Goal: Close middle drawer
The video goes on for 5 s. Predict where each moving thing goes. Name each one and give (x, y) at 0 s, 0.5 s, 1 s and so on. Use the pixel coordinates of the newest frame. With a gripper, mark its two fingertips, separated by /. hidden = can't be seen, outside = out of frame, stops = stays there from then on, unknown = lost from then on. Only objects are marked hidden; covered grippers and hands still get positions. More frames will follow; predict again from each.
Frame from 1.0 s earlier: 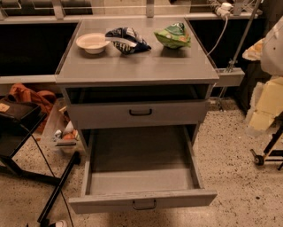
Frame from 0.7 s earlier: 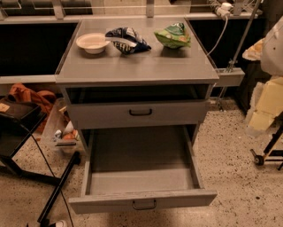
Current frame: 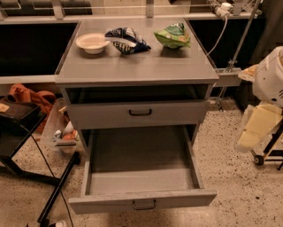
robot gripper: (239, 75)/(241, 149) (234, 106)/(233, 174) (229, 137)/(226, 200) (235, 136)/(229, 199) (231, 136)/(223, 196) (219, 138)/(211, 193) (202, 141)/(194, 191) (196, 147)/(189, 196) (191, 151)/(187, 196) (190, 153)/(185, 197) (191, 156)/(186, 199)

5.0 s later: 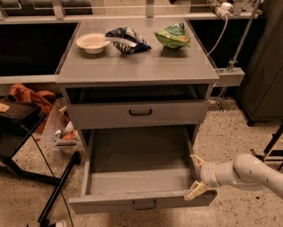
grey drawer with black handle: (141, 171) (141, 167) (141, 157) (140, 148) (140, 144) (140, 144) (140, 143) (140, 142) (139, 138) stops
robot gripper: (191, 156)/(186, 199) (186, 159)/(184, 191) (180, 160)/(179, 171) (174, 155)/(174, 159) (171, 153)/(171, 156) (167, 154)/(167, 157) (166, 154)/(166, 157) (167, 151)/(167, 159) (172, 144)/(168, 168) (175, 143)/(171, 171) (191, 142)/(188, 173)

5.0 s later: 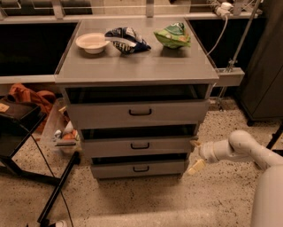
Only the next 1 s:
robot gripper: (191, 142)/(188, 173) (196, 142)/(191, 174) (212, 141)/(201, 178)

